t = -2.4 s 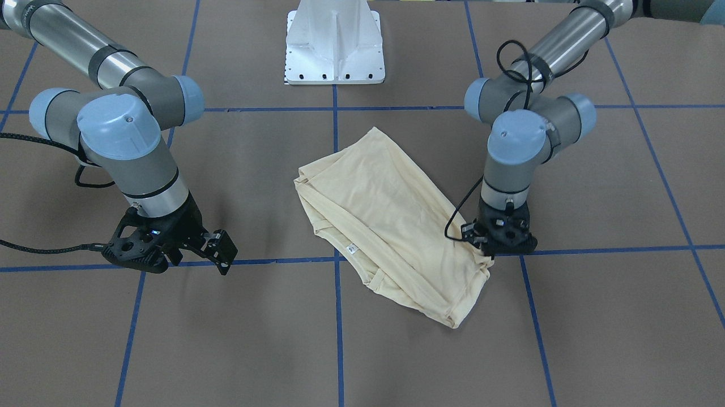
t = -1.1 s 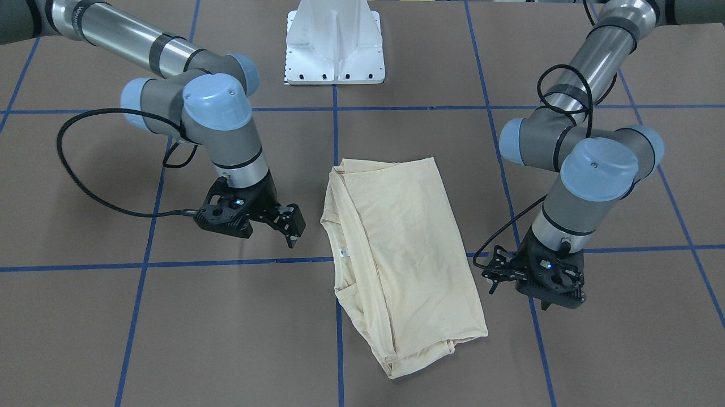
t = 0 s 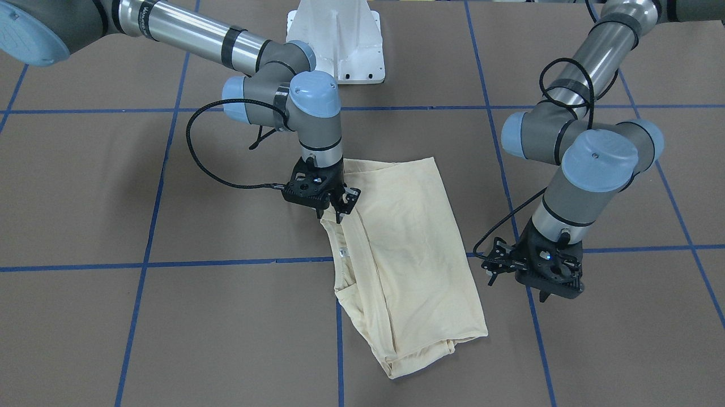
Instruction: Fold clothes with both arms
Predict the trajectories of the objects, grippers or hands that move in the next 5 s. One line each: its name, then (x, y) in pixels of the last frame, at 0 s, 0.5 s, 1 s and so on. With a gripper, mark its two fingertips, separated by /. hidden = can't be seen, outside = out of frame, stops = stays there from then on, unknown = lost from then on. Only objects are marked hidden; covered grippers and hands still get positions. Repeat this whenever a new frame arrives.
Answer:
cream shirt: (401, 262) (401, 262) (401, 262) (372, 245) (353, 234) stops
robot's right gripper: (339, 222)/(321, 218) (334, 221)/(319, 217) (326, 219)/(325, 219) (292, 194)/(292, 194) (284, 176)/(282, 175) (297, 188)/(270, 183) (321, 218)/(281, 208) (327, 225)/(288, 215) (323, 218)/(284, 212) (319, 215)/(282, 210) (324, 213)/(287, 208)

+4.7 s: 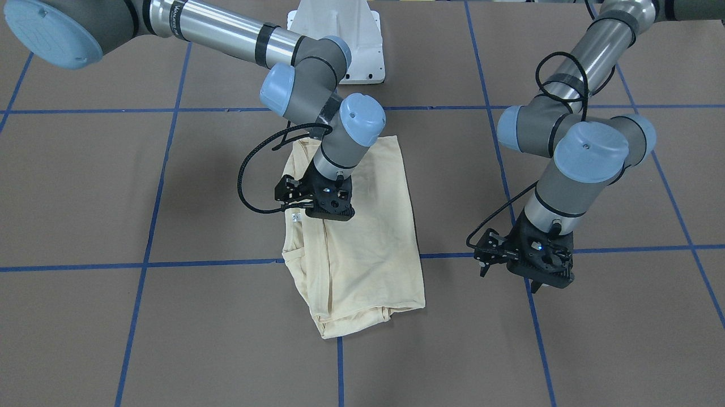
robot's right gripper: (322, 214)/(284, 209) (322, 213)/(285, 208) (315, 211)/(278, 207) (309, 214)/(272, 210) (304, 212)/(266, 208) (287, 215)/(249, 211) (212, 220)/(168, 220) (248, 223)/(202, 224) (313, 252)/(268, 254) (333, 264)/(294, 267) (318, 254)/(302, 258)

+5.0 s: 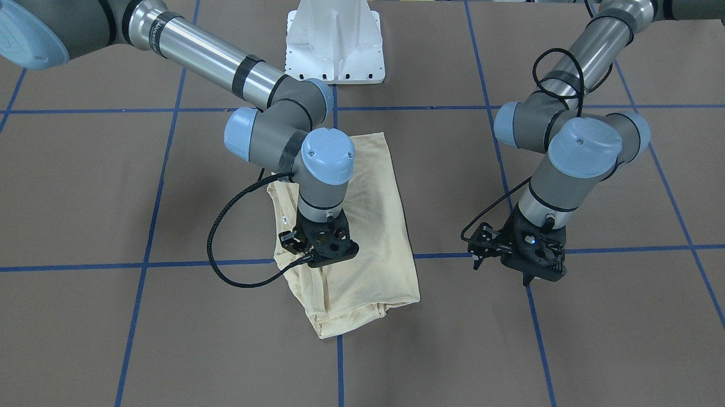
robot's left gripper: (523, 282)/(478, 267) (524, 282)/(479, 267) (524, 282)/(479, 267) (512, 271)/(468, 257) (439, 203)/(400, 197) (406, 150)/(373, 147) (391, 143)/(377, 142) (389, 142)/(376, 142) (388, 141)/(375, 141) (384, 140)/(374, 140) (378, 139)/(377, 139)
robot's right gripper: (318, 254)/(302, 258) (304, 257)/(303, 257) (271, 260)/(268, 260) (275, 243)/(238, 244) (241, 218)/(203, 215) (244, 204)/(208, 199) (248, 200)/(213, 195) (250, 198)/(214, 194) (251, 198)/(215, 193) (252, 197)/(217, 192) (259, 192)/(225, 186)

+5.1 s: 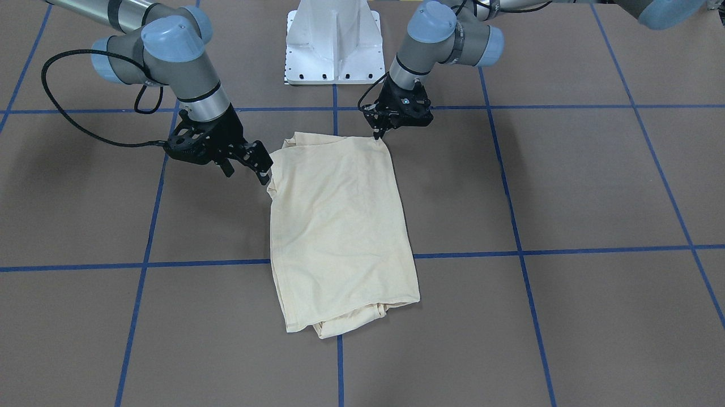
cream shirt: (339, 232) (339, 232) (339, 232) (339, 232) (339, 232) (339, 232) (339, 232) (339, 232) (338, 227) (335, 191) (332, 155)
robot's left gripper: (378, 139)/(377, 139) (377, 139)/(377, 139) (377, 138)/(376, 138) (376, 137)/(375, 137) (376, 137)/(375, 137) (376, 137)/(375, 137) (376, 137)/(375, 137) (376, 136)/(375, 136) (374, 134)/(373, 134) (369, 110)/(368, 110) (378, 62)/(377, 62)
robot's right gripper: (264, 185)/(231, 178) (296, 148)/(269, 134) (300, 150)/(280, 135) (299, 153)/(283, 141) (300, 156)/(285, 144) (297, 156)/(282, 143) (296, 156)/(280, 143) (291, 152)/(290, 150) (292, 151)/(291, 150) (294, 115)/(293, 115) (287, 71)/(286, 70)

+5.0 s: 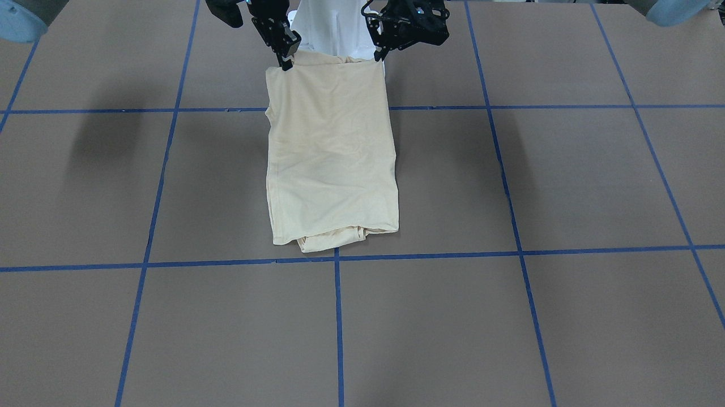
cream shirt: (332, 154) (333, 170) (334, 185) (334, 198) (334, 202) stops
robot's left gripper: (378, 62)/(377, 62) (383, 96)/(382, 96) (388, 147)/(387, 147) (392, 191)/(391, 191) (397, 211)/(396, 211) (397, 221)/(396, 221) (410, 222)/(378, 221) (443, 226)/(401, 219) (547, 240)/(501, 224) (695, 230)/(642, 213) outside
robot's right gripper: (287, 71)/(286, 70) (292, 120)/(291, 119) (292, 170)/(291, 169) (296, 215)/(295, 214) (290, 233)/(288, 232) (293, 245)/(283, 240) (306, 253)/(273, 235) (279, 255)/(242, 237) (141, 258)/(97, 248) outside outside

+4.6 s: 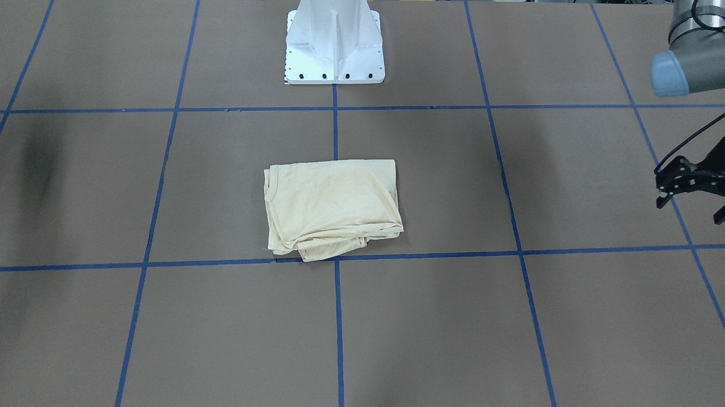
robot's left gripper: (715, 222)/(661, 207) outside outside outside outside outside outside stops

